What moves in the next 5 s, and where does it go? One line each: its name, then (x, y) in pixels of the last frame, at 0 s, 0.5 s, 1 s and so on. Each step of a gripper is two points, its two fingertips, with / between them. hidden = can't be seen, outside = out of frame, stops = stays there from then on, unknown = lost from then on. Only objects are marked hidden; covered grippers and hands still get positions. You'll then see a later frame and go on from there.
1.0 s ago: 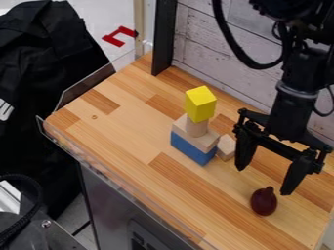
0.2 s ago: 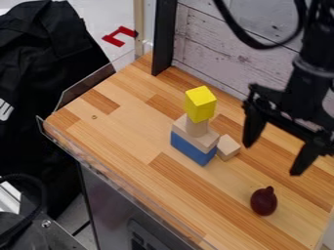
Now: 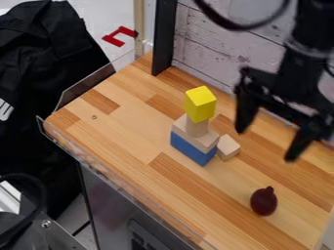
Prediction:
yellow cube: (200, 104) (200, 104) (200, 104) (200, 104) (200, 104) (200, 104) (198, 103) (197, 103) (208, 95) (224, 86) (246, 93)
black robot gripper: (240, 133)/(289, 160) (200, 96)/(247, 118) (184, 78)/(228, 99) (181, 80)/(222, 101) (178, 81)/(215, 103) (177, 88)/(210, 108) (176, 100)/(205, 117) (175, 112)/(200, 126) (187, 107)/(212, 121) (202, 97)/(228, 113) (224, 103)/(251, 120)

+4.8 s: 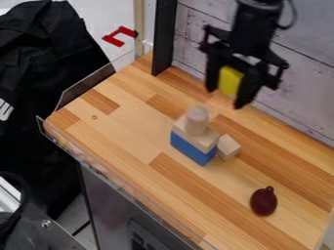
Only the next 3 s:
yellow cube: (233, 80) (267, 112) (282, 141) (282, 157) (277, 160) (273, 162) (271, 163)
black robot gripper: (211, 91)/(237, 108) (245, 120)/(271, 138) (261, 147)/(285, 165) (262, 163)/(285, 181) (258, 143)/(287, 164) (254, 117)/(291, 141) (252, 101)/(294, 127)

